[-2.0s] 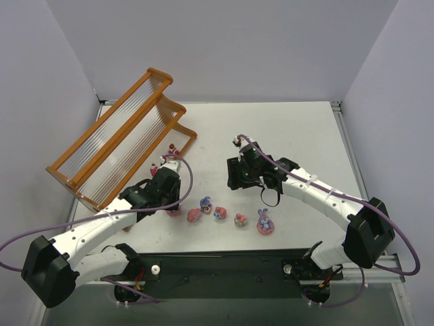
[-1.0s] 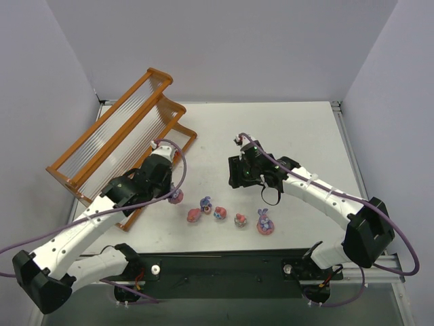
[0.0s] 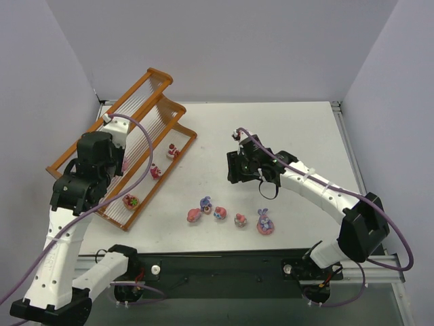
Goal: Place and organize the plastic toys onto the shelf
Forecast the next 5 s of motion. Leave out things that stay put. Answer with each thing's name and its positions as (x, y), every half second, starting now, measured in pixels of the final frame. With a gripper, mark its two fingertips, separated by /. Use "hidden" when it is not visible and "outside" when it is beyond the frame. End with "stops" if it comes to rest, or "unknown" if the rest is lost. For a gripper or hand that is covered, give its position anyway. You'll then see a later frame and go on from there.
purple bunny on pink base: (121, 161) (120, 163) (113, 178) hidden hidden (102, 180) stops
robot's left gripper: (113, 158)/(113, 158) (114, 156)/(114, 156) (106, 173)/(106, 173) (103, 171)/(103, 171) (100, 174)/(105, 175) (93, 171)/(109, 174) (92, 159)/(121, 164) (140, 165)/(158, 170) (198, 189)/(207, 197) (203, 197)/(206, 200) (203, 198)/(208, 203)
robot's right gripper: (229, 178)/(238, 176) (231, 175)/(240, 173) (238, 173)/(247, 171) (241, 171)/(249, 170) (241, 171)/(249, 170) (241, 171)/(249, 170) (242, 170)/(250, 169) (244, 171)/(252, 170) (245, 176)/(254, 175) stops

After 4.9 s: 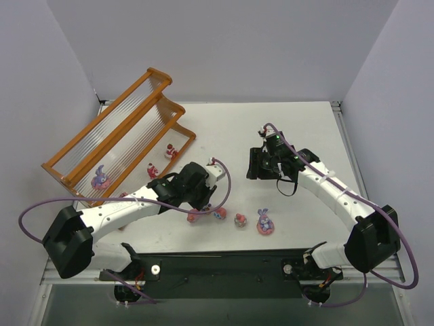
small blue bunny toy: (205, 204) (205, 206) (208, 207) hidden (163, 165) hidden (138, 151) (138, 151) hidden hidden hidden
robot's left gripper: (204, 198)/(208, 203) (202, 199)/(208, 205) (202, 200)/(202, 200) (183, 172)/(183, 172) (144, 150)/(145, 150) (121, 144)/(121, 144) (128, 143)/(128, 144) (127, 142)/(128, 142) (126, 142)/(126, 142) (124, 141)/(127, 143) (121, 140)/(128, 143)

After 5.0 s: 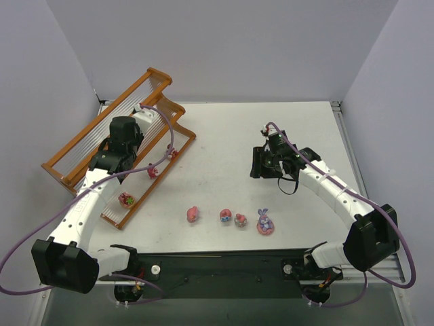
purple bunny in pink ring: (265, 223) (265, 223) (265, 223) (265, 223) (265, 223) (265, 223) (265, 223) (266, 224) (263, 223) (243, 193) (217, 163)
robot's left gripper: (121, 140)/(129, 143) (117, 139)/(136, 147) (125, 137)/(147, 143) (224, 172)/(238, 186) (254, 198)/(263, 204) (259, 205)/(266, 209) (260, 207)/(265, 210) (261, 209)/(265, 212) (261, 210)/(261, 210) (252, 188)/(252, 188) (212, 145)/(212, 145)
robot's right gripper: (252, 175)/(260, 175) (251, 176)/(260, 175) (252, 176)/(261, 176) (280, 179)/(288, 183) (289, 185)/(296, 190) (290, 189)/(297, 194) stops

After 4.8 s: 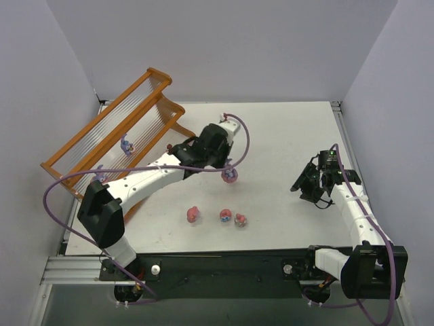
purple bunny in pink ring: (229, 173) (188, 142) (164, 124) (162, 124) (161, 125) (161, 127) (161, 121) stops
robot's left gripper: (226, 159)/(226, 159) (174, 117)/(174, 117) (151, 113)/(151, 113) (151, 113)/(151, 113) (150, 114)/(150, 114) (149, 115)/(149, 115) (152, 114)/(152, 114) stops
robot's right gripper: (292, 190)/(299, 195) (292, 188)/(299, 193) (292, 187)/(298, 192) (288, 185)/(295, 190) (241, 159)/(254, 161) (182, 120)/(198, 112) (164, 129)/(176, 118) (157, 126)/(168, 112) (158, 132)/(169, 119) stops

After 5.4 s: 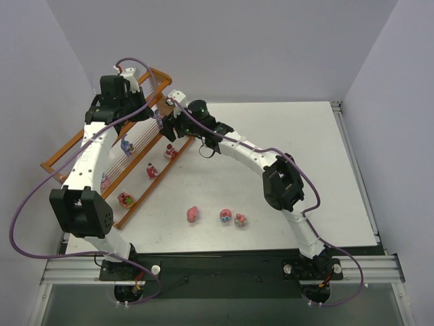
purple bunny in pink ring: (160, 121) (160, 122) (157, 123) (152, 124) (149, 124) (150, 119) (153, 116) (153, 115) (154, 115) stops
robot's left gripper: (152, 112)/(152, 112) (147, 111)/(159, 110) (142, 109)/(159, 106) (131, 107)/(149, 103) (123, 112)/(141, 107) stops
robot's right gripper: (160, 130)/(168, 121) (158, 130)/(167, 122) (159, 132)/(168, 124) (146, 128)/(156, 120) (145, 129)/(154, 121) (147, 125)/(157, 117) (150, 123)/(160, 116) (149, 123)/(159, 116) (150, 124)/(161, 116) (150, 125)/(163, 115) (151, 125)/(166, 115)

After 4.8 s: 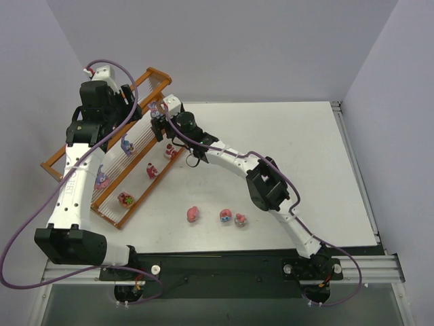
pink oval toy: (193, 215) (193, 215) (193, 215) (193, 215) (193, 215) (193, 215) (193, 215) hidden hidden hidden (134, 97)
robot's left gripper: (122, 114)/(141, 108) (128, 113)/(147, 108) (178, 144)/(196, 147) (181, 208)/(198, 211) (183, 210)/(201, 213) (185, 210)/(200, 212) (186, 214)/(196, 215) (190, 192)/(202, 195) (161, 115)/(174, 118) (124, 93)/(136, 94) (127, 92)/(138, 94)
robot's right gripper: (151, 126)/(166, 116) (159, 123)/(176, 112) (221, 130)/(239, 128) (256, 162)/(270, 164) (258, 167)/(271, 170) (261, 168)/(272, 170) (262, 169)/(272, 172) (263, 169)/(273, 171) (268, 167)/(278, 169) (268, 167)/(278, 169) (265, 165)/(274, 167)

